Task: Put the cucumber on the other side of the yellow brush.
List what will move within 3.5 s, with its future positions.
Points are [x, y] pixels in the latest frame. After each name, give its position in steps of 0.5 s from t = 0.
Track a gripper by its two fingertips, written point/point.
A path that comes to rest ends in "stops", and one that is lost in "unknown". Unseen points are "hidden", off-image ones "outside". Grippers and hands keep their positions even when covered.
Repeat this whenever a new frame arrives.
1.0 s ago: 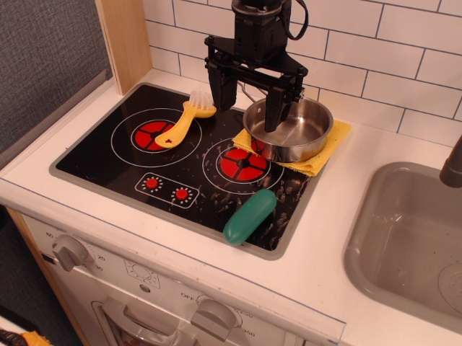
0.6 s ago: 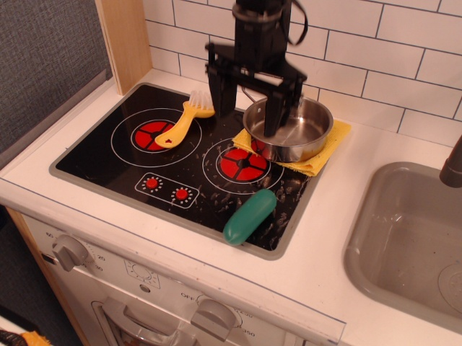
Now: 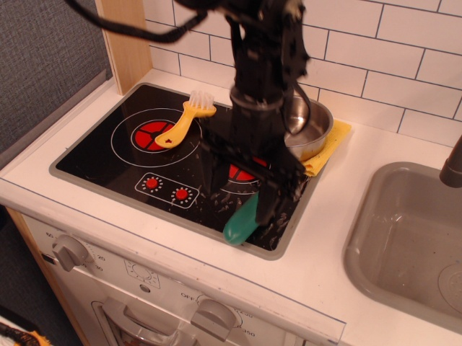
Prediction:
green toy cucumber: [250, 217] [245, 209] [223, 167] [200, 125] [184, 110] [169, 102] [161, 97] [163, 97]
black robot gripper: [212, 195]/[263, 224] [200, 220]/[245, 248] [183, 186]/[219, 206] [166, 152]/[194, 163] [153, 136]/[178, 145] [140, 123]/[165, 133] [129, 106]/[158, 119] [121, 84]/[163, 100]

